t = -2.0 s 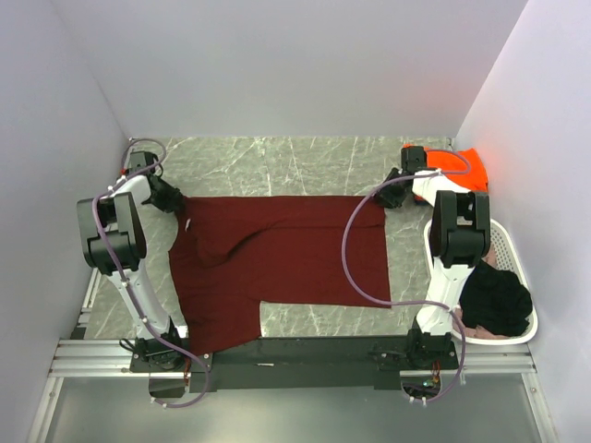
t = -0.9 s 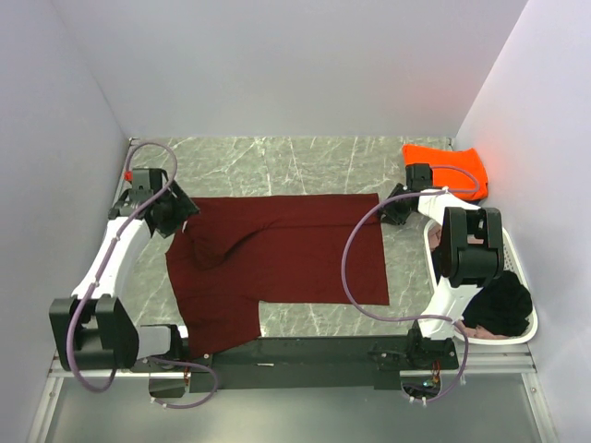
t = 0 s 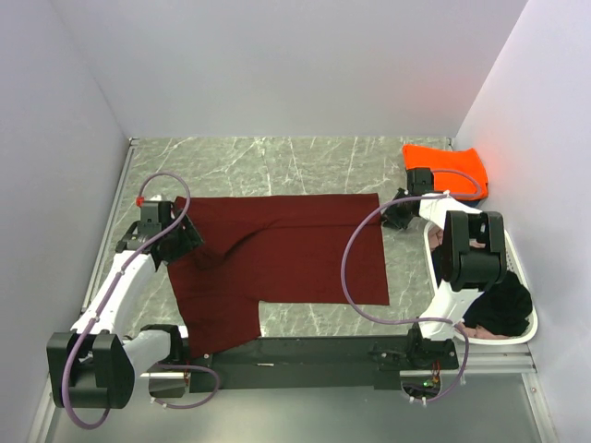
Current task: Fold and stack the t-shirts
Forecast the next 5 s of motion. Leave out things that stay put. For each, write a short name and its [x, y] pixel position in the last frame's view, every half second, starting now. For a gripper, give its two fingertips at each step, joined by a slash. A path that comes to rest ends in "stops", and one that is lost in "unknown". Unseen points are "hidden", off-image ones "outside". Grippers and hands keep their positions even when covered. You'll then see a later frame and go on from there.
robot's left gripper: [182, 253]/[202, 241] [183, 250]/[202, 238] [184, 250]/[203, 238] [183, 250]/[203, 238] [187, 251]/[207, 240] [188, 261]/[213, 245] [221, 257]/[234, 254] [226, 242]/[232, 242] [205, 208]/[221, 210] [213, 219]/[233, 215] [220, 228]/[233, 221]
robot's right gripper: [380, 221]/[383, 224] [381, 221]/[383, 223] [383, 225]/[384, 226] [379, 215]/[380, 215] [380, 222]/[381, 223] [345, 212]/[355, 216] [310, 244]/[321, 245] [318, 250]/[328, 251] [323, 253]/[333, 254] [326, 258]/[336, 258] [332, 261]/[342, 262]

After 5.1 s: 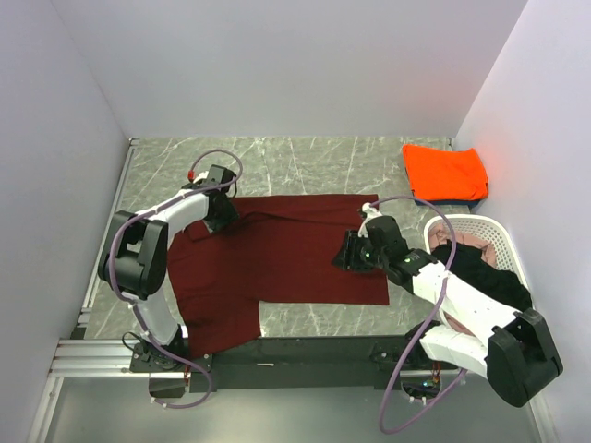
robot's left gripper: [220, 229]/[232, 222] [231, 223]/[231, 223] [239, 233]/[240, 232] [257, 257]/[263, 252] [200, 255]/[214, 240] [192, 264]/[206, 251] [198, 262]/[211, 250] [200, 263]/[213, 251] [200, 263]/[213, 251] [201, 262]/[215, 250] [203, 256]/[217, 244]
robot's right gripper: [333, 261]/[343, 262] [335, 263]/[345, 263] [335, 264]/[346, 264] [336, 265]/[347, 265] [328, 267]/[336, 267] [280, 252]/[286, 253] [260, 253]/[266, 254] [258, 254]/[263, 256] [260, 255]/[260, 255] stops

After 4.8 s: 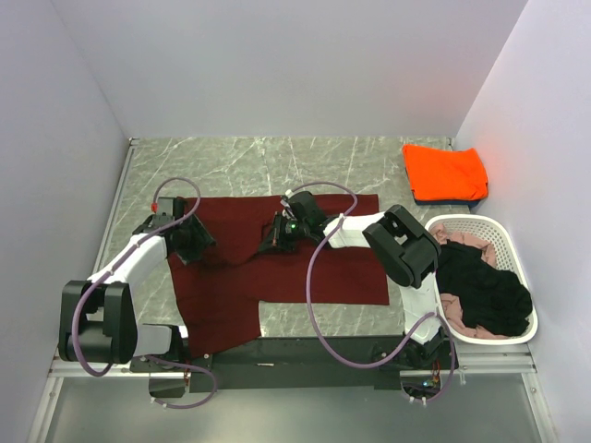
robot's left gripper: [202, 255]/[216, 244] [201, 260]/[215, 249] [200, 262]/[213, 251] [205, 262]/[212, 256] [207, 254]/[207, 254] [191, 269]/[208, 254] [197, 254]/[210, 243] [201, 225]/[212, 217] [183, 216]/[193, 209] [176, 212]/[187, 204] [170, 208]/[188, 193]
robot's right gripper: [258, 251]/[258, 251] [258, 251]/[258, 251] [258, 251]/[258, 251] [258, 251]/[258, 251] [258, 252]/[258, 252] [261, 255]/[262, 255] [282, 232]/[290, 234] [338, 209]/[344, 211] [348, 220]/[355, 221] [367, 221]/[373, 223] [367, 212]/[374, 214]

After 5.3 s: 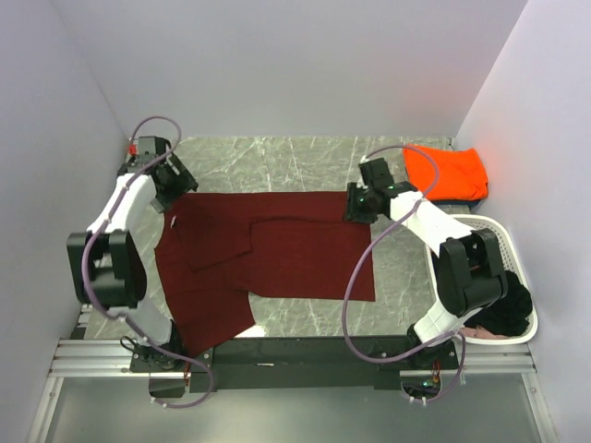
dark red t-shirt: [254, 256] [256, 252] [259, 248] [263, 239] [267, 231] stops
robot's left gripper: [173, 207]/[194, 191] [205, 245]/[227, 234] [215, 235]/[236, 224] [227, 216]/[248, 205] [199, 224]/[220, 208] [171, 263]/[186, 250] [175, 264]/[186, 255] [171, 252]/[183, 242] [177, 259]/[184, 253] [179, 266]/[179, 266] [179, 267]/[179, 267]
robot's right gripper: [344, 219]/[354, 221] [338, 231]/[349, 233] [337, 218]/[347, 221] [346, 198]/[356, 201] [358, 209]/[370, 213] [364, 253]/[376, 256] [368, 261]/[381, 264] [369, 260]/[382, 263] [371, 263]/[384, 266] [373, 268]/[386, 272] [374, 269]/[385, 274]

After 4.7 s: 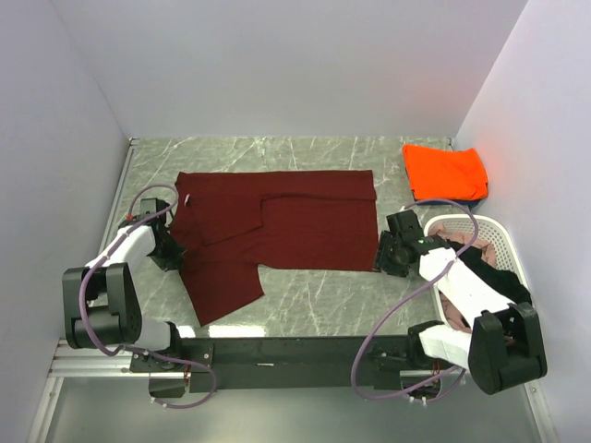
dark red t-shirt: [266, 232] [266, 232] [266, 232] [266, 233] [267, 235] [267, 231] [268, 223] [269, 216] stops
robot's left gripper: [179, 267]/[179, 267] [179, 267]/[179, 267] [180, 267]/[180, 267] [179, 267]/[179, 267] [179, 266]/[179, 266] [177, 258]/[177, 258] [177, 234]/[177, 234] [180, 218]/[180, 218] stops
robot's right gripper: [375, 267]/[387, 271] [373, 270]/[384, 274] [372, 266]/[383, 271] [376, 267]/[382, 269] [381, 270]/[381, 270] [388, 260]/[388, 260] [385, 231]/[385, 231] [383, 219]/[383, 219] [380, 213]/[380, 213] stops

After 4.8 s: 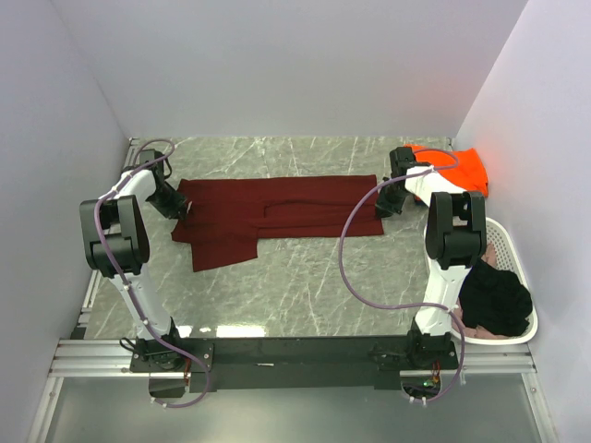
robot's left gripper: [184, 217]/[184, 217] [183, 217]/[183, 217] [180, 211]/[180, 211] [182, 214]/[182, 214] [166, 220]/[182, 204] [185, 252]/[202, 238] [209, 259]/[220, 253] [214, 252]/[214, 252] [221, 197]/[221, 197] [221, 181]/[221, 181] [225, 181]/[225, 181]
robot's right gripper: [378, 217]/[378, 217] [378, 216]/[378, 216] [384, 213]/[384, 213] [381, 214]/[381, 214] [379, 204]/[389, 209] [361, 229]/[376, 234] [362, 259]/[377, 262] stops

